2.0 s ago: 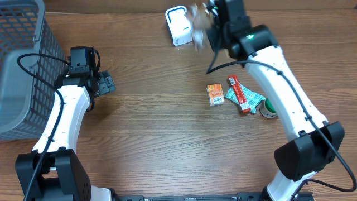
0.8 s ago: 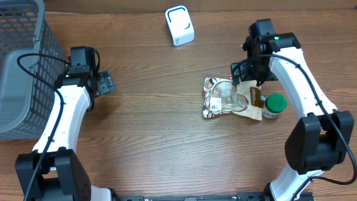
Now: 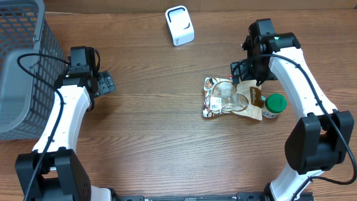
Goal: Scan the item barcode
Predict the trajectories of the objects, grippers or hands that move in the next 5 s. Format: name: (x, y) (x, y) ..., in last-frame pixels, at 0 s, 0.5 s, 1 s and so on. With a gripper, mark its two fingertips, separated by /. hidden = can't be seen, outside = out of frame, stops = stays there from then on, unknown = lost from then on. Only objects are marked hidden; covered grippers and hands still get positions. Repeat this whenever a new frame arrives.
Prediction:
robot's right gripper: (235, 79)/(262, 76) (235, 79)/(262, 76) (245, 66)/(276, 63) (267, 67)/(306, 63) (289, 94)/(334, 90) (294, 108)/(341, 99) (265, 110)/(304, 98) (261, 115)/(299, 102) (254, 113)/(286, 103) (244, 115)/(272, 108) (243, 117)/(270, 111)

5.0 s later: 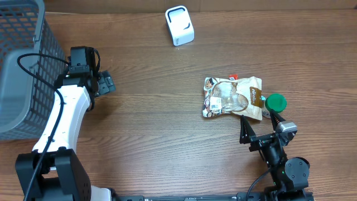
robot's left gripper: (78, 94)/(104, 84) (78, 94)/(104, 84) (78, 94)/(104, 84) (73, 90)/(100, 79) (53, 82)/(84, 67) (45, 83)/(78, 67) (41, 103)/(75, 85) (50, 125)/(82, 109) (40, 118)/(76, 111) (65, 111)/(98, 108) (84, 115)/(113, 112)

